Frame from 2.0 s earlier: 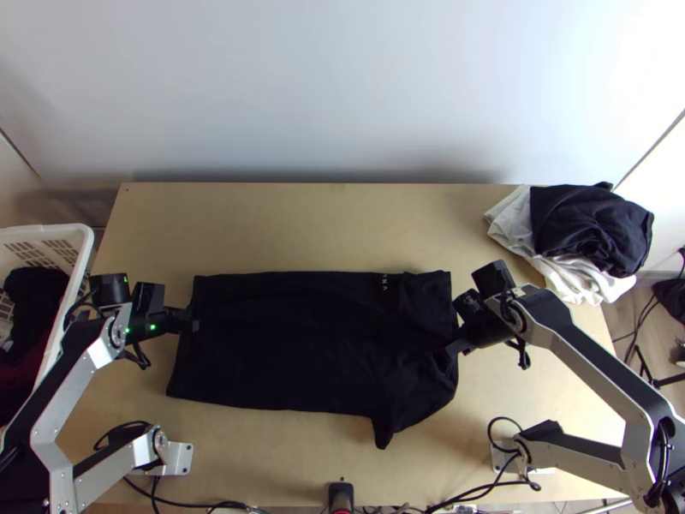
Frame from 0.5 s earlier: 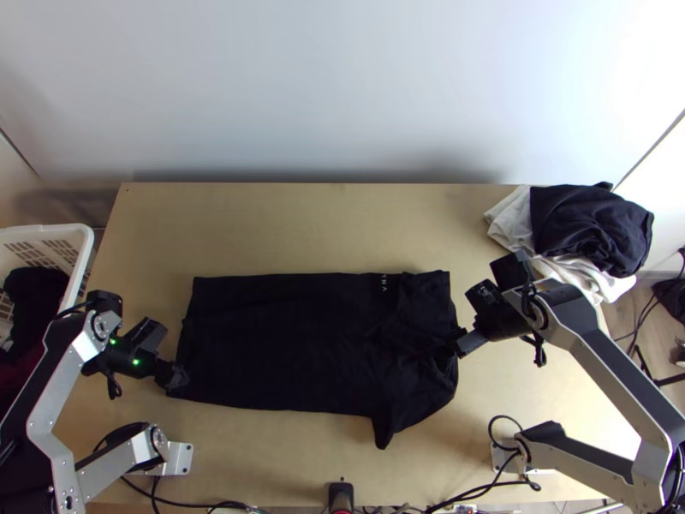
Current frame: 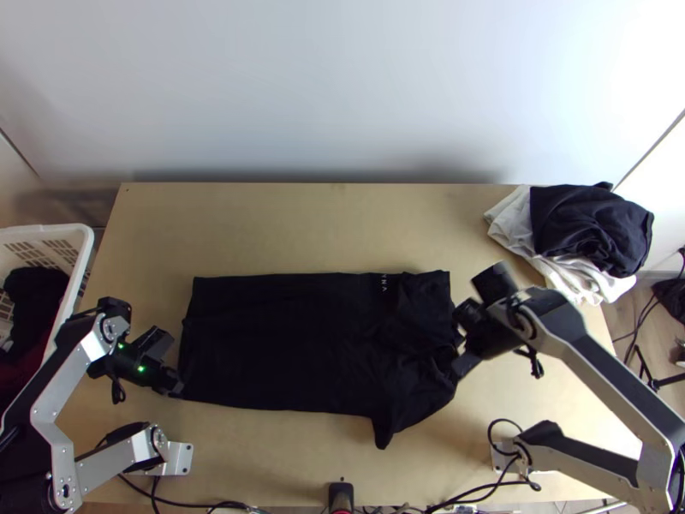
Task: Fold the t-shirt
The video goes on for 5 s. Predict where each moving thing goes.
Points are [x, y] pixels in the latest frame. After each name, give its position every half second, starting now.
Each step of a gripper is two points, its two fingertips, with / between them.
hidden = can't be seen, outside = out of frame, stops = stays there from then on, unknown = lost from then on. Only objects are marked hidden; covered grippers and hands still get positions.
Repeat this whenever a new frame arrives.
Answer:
black t-shirt: [320, 345] [321, 345] [321, 344] [322, 343] [322, 330] [325, 319] [332, 309] [334, 304] stops
robot's left gripper: [179, 388]/[181, 389] [179, 382]/[179, 382] [176, 376]/[176, 376] [175, 371]/[175, 371] [172, 360]/[172, 360] [174, 353]/[174, 353] [182, 317]/[182, 317] [191, 286]/[191, 286] [194, 288]/[194, 288] [181, 288]/[204, 290] [173, 298]/[203, 300]
robot's right gripper: [437, 374]/[464, 350] [423, 432]/[435, 391] [399, 443]/[401, 399] [397, 417]/[399, 400] [397, 383]/[397, 383] [406, 327]/[406, 327] [416, 293]/[416, 293] [418, 274]/[418, 274] [413, 270]/[413, 270] [406, 278]/[427, 258] [392, 263]/[419, 238]

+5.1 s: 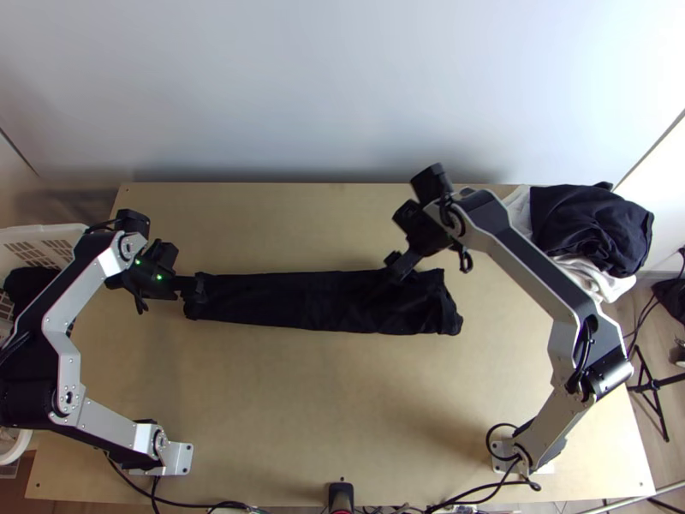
black t-shirt: [334, 301] [334, 301] [332, 299] [332, 294] [345, 289] [366, 291] [384, 296] stops
robot's left gripper: [175, 300]/[205, 302] [186, 304]/[207, 305] [198, 301]/[198, 301] [202, 276]/[202, 276] [244, 248]/[244, 248] [329, 256]/[329, 256] [399, 268]/[399, 268] [415, 302]/[425, 312] [337, 269]/[354, 285] [268, 286]/[287, 296] [272, 290]/[293, 301]
robot's right gripper: [387, 268]/[414, 243] [379, 299]/[403, 272] [374, 317]/[396, 291] [376, 326]/[398, 301] [392, 302]/[418, 278] [442, 279]/[475, 262] [457, 287]/[490, 274] [457, 289]/[490, 276] [415, 267]/[446, 248] [341, 311]/[364, 283] [389, 297]/[415, 278]

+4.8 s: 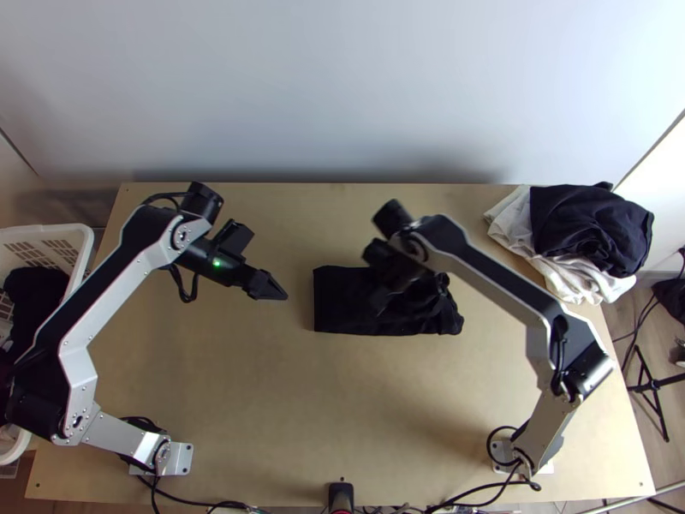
black t-shirt: [386, 301] [386, 300] [386, 299] [387, 299] [387, 301] [387, 301] [387, 301] [391, 296] [398, 284] [406, 273] [455, 247]
robot's left gripper: [266, 291]/[287, 300] [279, 286]/[300, 298] [285, 283]/[307, 295] [295, 283]/[318, 295] [309, 292]/[332, 306] [291, 284]/[316, 298] [244, 287]/[271, 298] [225, 294]/[253, 303] [221, 295]/[248, 304] [216, 294]/[244, 303] [216, 294]/[243, 302]
robot's right gripper: [362, 312]/[386, 288] [421, 284]/[450, 270] [419, 272]/[450, 257] [406, 307]/[435, 289] [423, 315]/[452, 300] [407, 311]/[431, 279] [380, 344]/[391, 303] [373, 345]/[382, 306] [375, 328]/[382, 304] [389, 293]/[391, 290] [444, 208]/[447, 205]

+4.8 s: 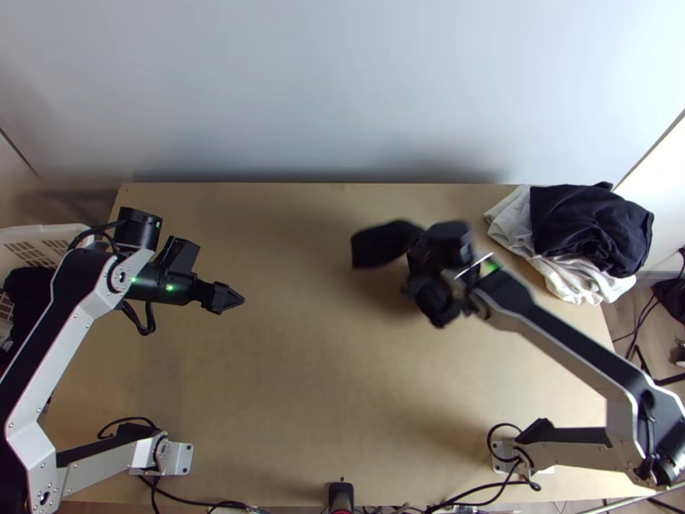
black t-shirt: [411, 266] [522, 219] [614, 191] [679, 191] [626, 195] [588, 205] [591, 216] stops
robot's left gripper: [216, 294]/[243, 303] [215, 294]/[242, 302] [213, 298]/[240, 306] [202, 300]/[230, 308] [179, 304]/[207, 309] [179, 306]/[206, 310] [181, 307]/[208, 311] [181, 308]/[208, 312] [181, 307]/[208, 311] [180, 302]/[207, 307] [162, 276]/[194, 283]
robot's right gripper: [415, 242]/[417, 240] [521, 173]/[525, 171] outside outside [623, 160]/[626, 160] [593, 181]/[597, 181] [565, 227]/[594, 231] [584, 189]/[630, 196] [555, 202]/[594, 207] [555, 216]/[593, 221] [578, 167]/[621, 176]

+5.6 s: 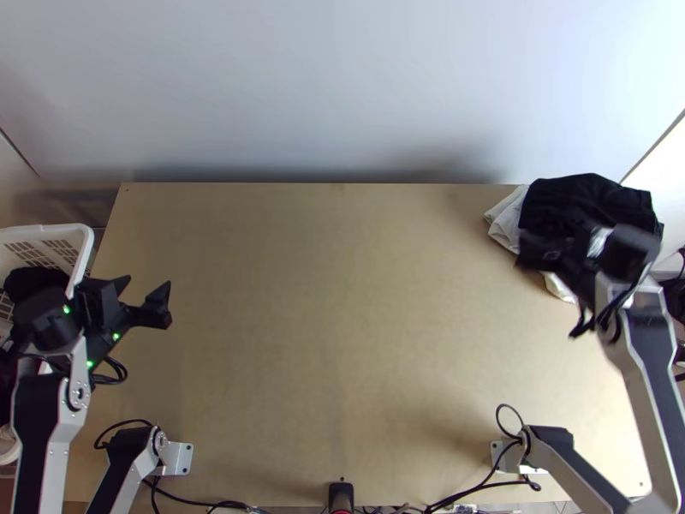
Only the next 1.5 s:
robot's left gripper: [131, 277]/[172, 284] [139, 305]/[180, 310] [121, 330]/[162, 325] [78, 354]/[119, 335]
robot's right gripper: [518, 234]/[560, 240] [507, 296]/[551, 299] [517, 306]/[565, 308] [525, 312]/[566, 323]

